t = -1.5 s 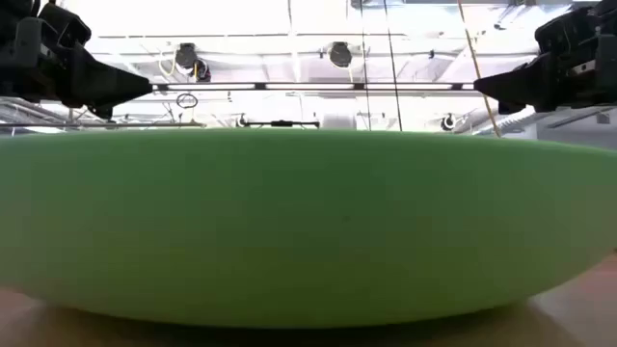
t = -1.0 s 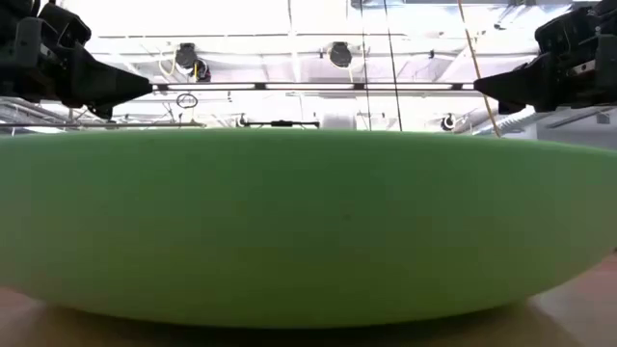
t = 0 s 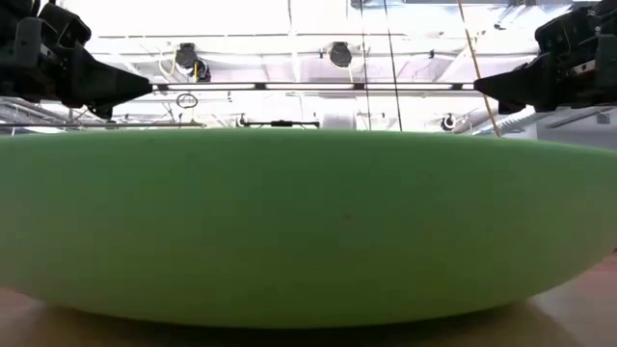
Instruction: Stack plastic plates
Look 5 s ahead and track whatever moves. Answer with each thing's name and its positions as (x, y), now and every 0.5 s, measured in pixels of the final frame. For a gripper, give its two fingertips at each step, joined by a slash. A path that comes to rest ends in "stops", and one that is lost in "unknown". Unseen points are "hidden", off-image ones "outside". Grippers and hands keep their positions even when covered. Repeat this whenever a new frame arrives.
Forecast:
light green plate: (284, 222) (284, 222) (284, 222) (284, 222) (284, 222) (284, 222) (284, 222) (284, 222) (285, 222) (287, 222) (305, 224)
robot's left gripper: (151, 87)/(147, 83) (151, 87)/(147, 83) (152, 80)/(148, 77) (143, 17)/(137, 5) (142, 15)/(137, 4) outside (183, 53)/(181, 48) (185, 44)/(184, 40) stops
robot's right gripper: (477, 98)/(476, 99) (477, 99)/(476, 99) (471, 102)/(470, 102) (458, 74)/(458, 74) (403, 52)/(403, 52) (364, 97)/(364, 97) (358, 136)/(358, 136) (361, 136)/(361, 137) (343, 140)/(343, 151) (347, 208)/(350, 212) (343, 210)/(343, 210)

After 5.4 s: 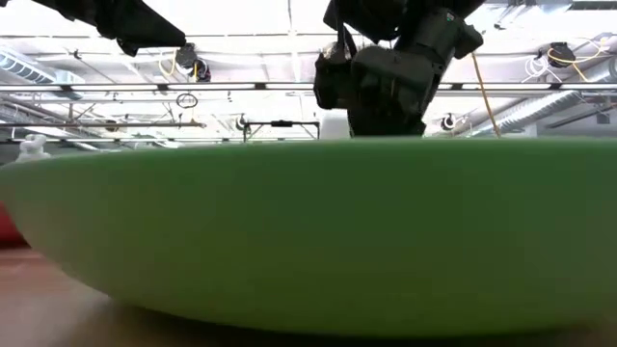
light green plate: (359, 231) (390, 40) (291, 103) (230, 153) (227, 186) (226, 206) stops
robot's left gripper: (186, 41)/(185, 37) (187, 38)/(186, 33) (193, 18)/(192, 13) (194, 13)/(193, 8) (193, 18)/(192, 12) (187, 38)/(187, 32) (163, 91)/(164, 85) (79, 166)/(73, 159) (21, 172)/(12, 165) (48, 161)/(37, 159) (56, 174)/(44, 175)
robot's right gripper: (347, 199)/(347, 200) (358, 124)/(358, 124) (313, 142)/(313, 142) (277, 178)/(277, 178) (275, 190)/(279, 193) (288, 164)/(294, 169) (331, 129)/(331, 136) (393, 95)/(389, 103) (410, 84)/(405, 94) (401, 74)/(396, 83) (402, 74)/(396, 83)

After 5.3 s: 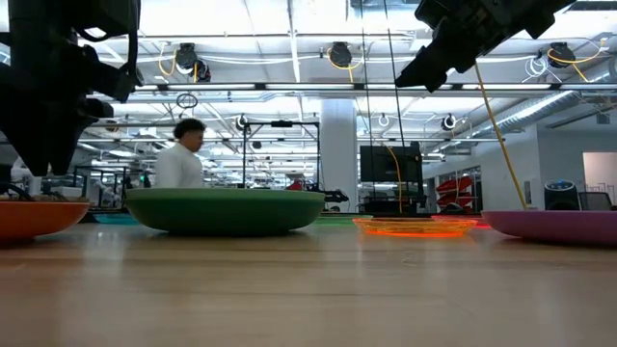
opaque orange plate: (12, 220) (12, 220) (12, 220) (10, 220) (6, 220) (2, 220) (23, 163) (125, 134) (222, 126) (222, 159) (222, 176)
robot's left gripper: (63, 174)/(42, 175) (60, 181)/(30, 185) (68, 200)/(40, 205) (66, 211)/(34, 217) (53, 213)/(42, 215) (25, 211)/(24, 211) (63, 152)/(62, 152) (155, 97)/(155, 97) (202, 118)/(202, 118) (204, 148)/(205, 148) (205, 156)/(206, 156)

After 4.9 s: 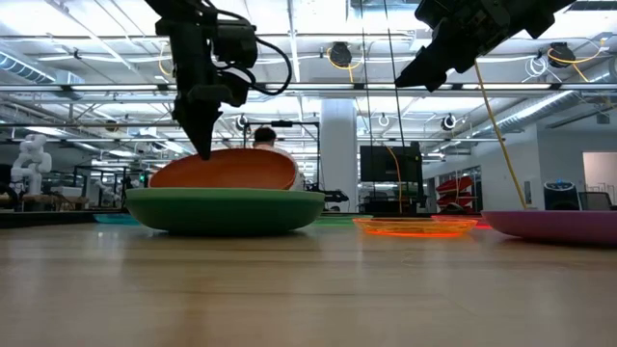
opaque orange plate: (224, 175) (217, 181) (218, 194) hidden hidden hidden hidden hidden hidden hidden hidden
robot's left gripper: (205, 157)/(205, 156) (205, 156)/(206, 156) (205, 156)/(207, 156) (229, 155)/(230, 153) (238, 189)/(238, 190) (245, 207)/(245, 209) (245, 181)/(247, 182) (247, 71)/(247, 71) (225, 24)/(225, 24) (224, 38)/(224, 38) (221, 47)/(221, 47)
robot's right gripper: (401, 75)/(396, 83) (401, 75)/(396, 83) (401, 75)/(396, 83) (403, 77)/(397, 85) (405, 79)/(399, 88) (406, 81)/(401, 89) (406, 81)/(401, 90) (402, 104)/(403, 114) (453, 164)/(459, 177) (535, 167)/(548, 173) (541, 225)/(553, 227)

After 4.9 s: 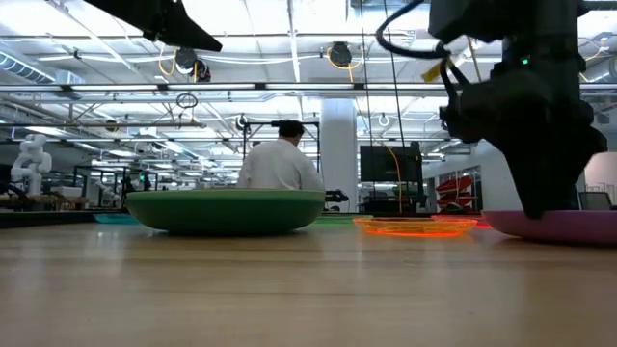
purple plate: (577, 227) (574, 226) (565, 180) (474, 137) (332, 118) (258, 131) (233, 164) (228, 183) (227, 189) stops
robot's left gripper: (221, 47)/(221, 47) (221, 48)/(221, 48) (222, 42)/(222, 42) outside outside (188, 2)/(188, 1) (187, 6)/(187, 6) (187, 6)/(187, 6) (186, 11)/(186, 11) (182, 25)/(182, 24) (203, 92)/(203, 92)
robot's right gripper: (537, 215)/(550, 218) (547, 237)/(554, 238) (574, 177)/(575, 177) (470, 86)/(470, 87) (341, 102)/(341, 102) (280, 125)/(280, 125) (279, 162)/(278, 162) (278, 160)/(272, 158) (304, 151)/(302, 151) (350, 132)/(349, 133) (369, 138)/(370, 139)

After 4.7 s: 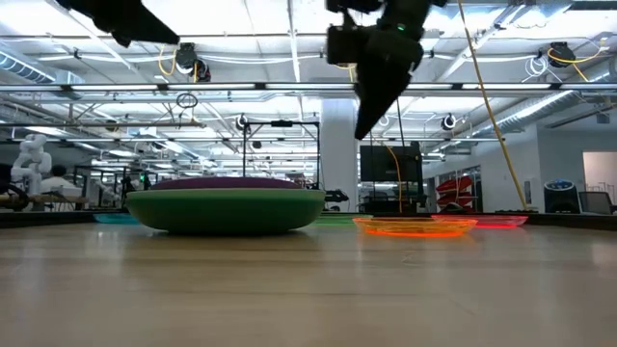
translucent orange plate: (415, 227) (415, 227) (415, 227) (415, 227) (415, 227) (415, 227) (415, 227) (415, 227) (413, 227) (404, 227) (400, 222)
robot's left gripper: (180, 42)/(180, 42) (211, 140)/(211, 140) (232, 185)/(232, 185) (231, 203)/(231, 203) (228, 190)/(228, 190) (234, 130)/(234, 130) (208, 58)/(208, 58) (183, 28)/(183, 28) (177, 25)/(177, 25) stops
robot's right gripper: (361, 138)/(360, 139) (378, 141)/(379, 143) (365, 132)/(366, 134) (363, 130)/(364, 132) (391, 151)/(395, 154) (451, 189)/(459, 189) (452, 214)/(460, 214) (446, 220)/(455, 220) (433, 224)/(440, 225) (433, 221)/(433, 221) (430, 213)/(430, 213)

